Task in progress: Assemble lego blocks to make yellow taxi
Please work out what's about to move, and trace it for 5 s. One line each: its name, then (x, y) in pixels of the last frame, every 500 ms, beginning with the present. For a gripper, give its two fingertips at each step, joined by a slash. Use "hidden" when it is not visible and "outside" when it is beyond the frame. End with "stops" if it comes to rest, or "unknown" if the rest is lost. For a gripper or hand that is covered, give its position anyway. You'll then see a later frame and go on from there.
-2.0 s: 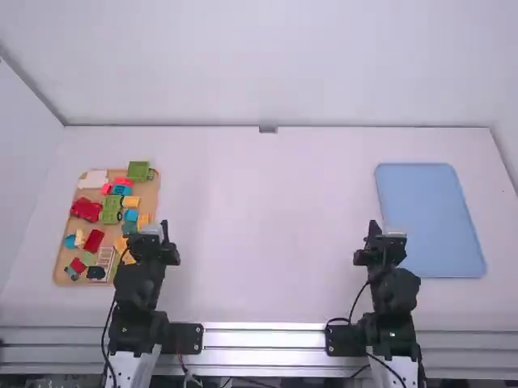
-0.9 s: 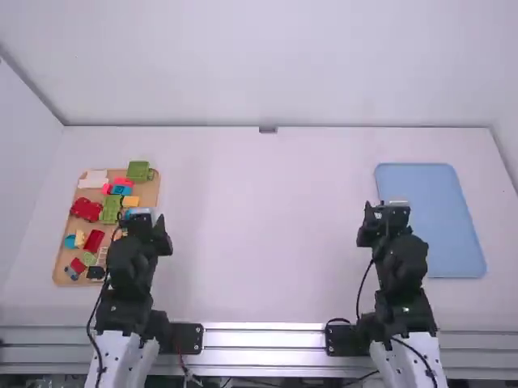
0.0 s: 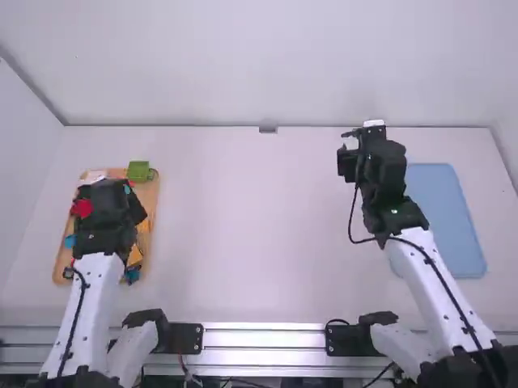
yellow wheeled car base: (128, 250) (128, 250) (128, 250) (128, 250) (129, 251) (130, 252) (131, 253) (130, 248) (136, 225) (208, 194) (261, 207)
robot's left gripper: (98, 220)/(128, 204) (86, 237)/(120, 216) (83, 242)/(115, 220) (111, 252)/(137, 234) (122, 259)/(147, 243) (124, 261)/(148, 245) (123, 265)/(146, 248) (128, 262)/(144, 249) (119, 223)/(138, 213) (199, 186)/(216, 193) (253, 203)/(257, 220)
robot's right gripper: (344, 144)/(379, 140) (331, 130)/(370, 123) (329, 127)/(368, 120) (329, 123)/(369, 116) (319, 120)/(358, 112) (319, 117)/(359, 109) (319, 116)/(359, 108) (318, 116)/(359, 108) (318, 119)/(358, 111) stops

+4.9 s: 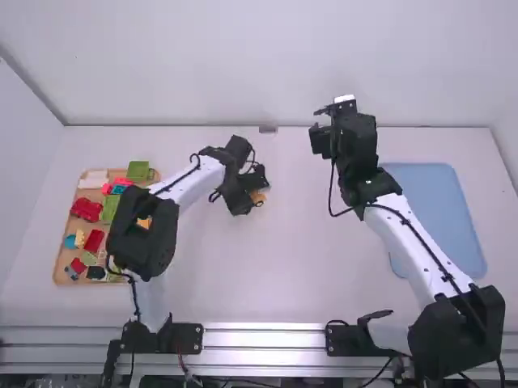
yellow wheeled car base: (252, 197) (273, 222) (269, 227) stops
robot's left gripper: (240, 196)/(247, 212) (263, 216)/(264, 234) (261, 218)/(262, 235) (258, 212)/(263, 241) (231, 168)/(248, 196) (130, 185)/(165, 176) (73, 216)/(103, 193) (26, 260)/(48, 227) (21, 264)/(48, 232) (45, 244)/(78, 224) (61, 242)/(84, 234)

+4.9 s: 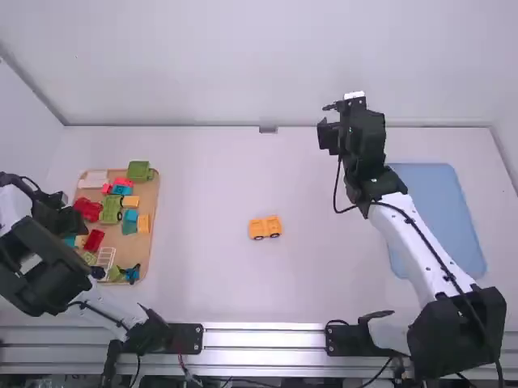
robot's left gripper: (62, 242)/(87, 233) (64, 242)/(83, 238) (66, 239)/(81, 236) (71, 240)/(84, 237) (73, 240)/(82, 238) (74, 241)/(84, 238) stops

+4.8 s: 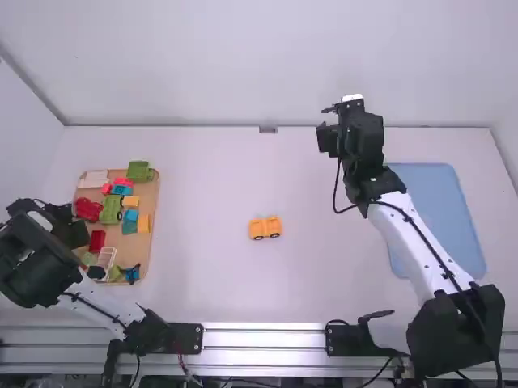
small light yellow block: hidden hidden hidden hidden hidden (212, 153) (230, 150) (244, 149) (245, 150) (251, 151) (274, 163)
robot's left gripper: (77, 242)/(89, 238) (78, 242)/(90, 238) (81, 243)/(90, 240) (83, 243)/(89, 241) (78, 190)/(86, 189) (177, 154)/(184, 158) (235, 149)/(241, 153) (245, 148)/(250, 153) (245, 149)/(250, 153) (236, 141)/(259, 161) (227, 151)/(254, 168)
robot's right gripper: (326, 122)/(366, 114) (326, 122)/(366, 114) (326, 122)/(366, 114) (326, 121)/(366, 114) (316, 117)/(355, 110) (276, 126)/(301, 111) (239, 148)/(256, 133) (238, 147)/(250, 136) (237, 146)/(243, 140) (235, 144)/(240, 139) (276, 150)/(285, 148)

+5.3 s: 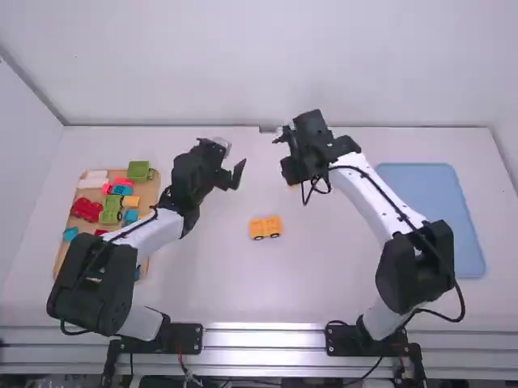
small light yellow block: (294, 181) (303, 219) stops
robot's left gripper: (215, 146)/(245, 160) (209, 144)/(240, 158) (209, 144)/(240, 158) (209, 145)/(240, 159) (209, 145)/(240, 159) (209, 145)/(240, 159) (201, 156)/(232, 167) (205, 168)/(234, 180) (243, 179)/(256, 207) (253, 189)/(257, 222) (254, 186)/(258, 219)
robot's right gripper: (285, 172)/(294, 169) (295, 211)/(304, 211) (309, 209)/(316, 214) (308, 212)/(312, 220) (304, 207)/(315, 233) (322, 154)/(338, 183) (355, 129)/(381, 151) (304, 121)/(325, 122) (299, 182)/(305, 153) (298, 203)/(292, 175) (303, 203)/(302, 176)

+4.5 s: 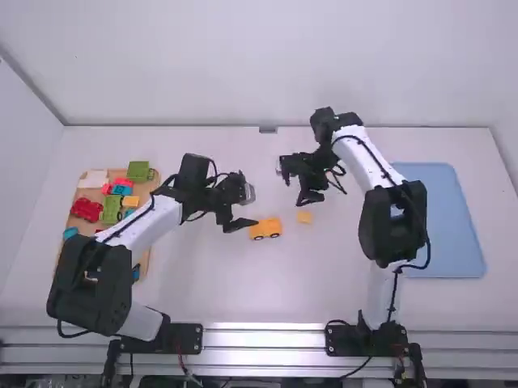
small light yellow block: (304, 217) (304, 217) (304, 217) (304, 217) (304, 217) (304, 217) (305, 215) (306, 213) (306, 212) (304, 203) (294, 208)
robot's left gripper: (253, 189)/(257, 222) (254, 186)/(258, 219) (254, 186)/(258, 220) (254, 185)/(258, 218) (254, 185)/(258, 218) (254, 185)/(258, 218) (254, 185)/(259, 218) (254, 185)/(259, 218) (254, 197)/(261, 227) (251, 211)/(260, 239) (259, 212)/(265, 240)
robot's right gripper: (298, 203)/(292, 175) (303, 203)/(302, 176) (302, 216)/(303, 188) (301, 225)/(304, 197) (301, 227)/(308, 202) (301, 224)/(305, 205) (301, 222)/(304, 207) (302, 219)/(304, 212) (304, 217)/(305, 211) (301, 207)/(303, 199) (291, 212)/(292, 204)

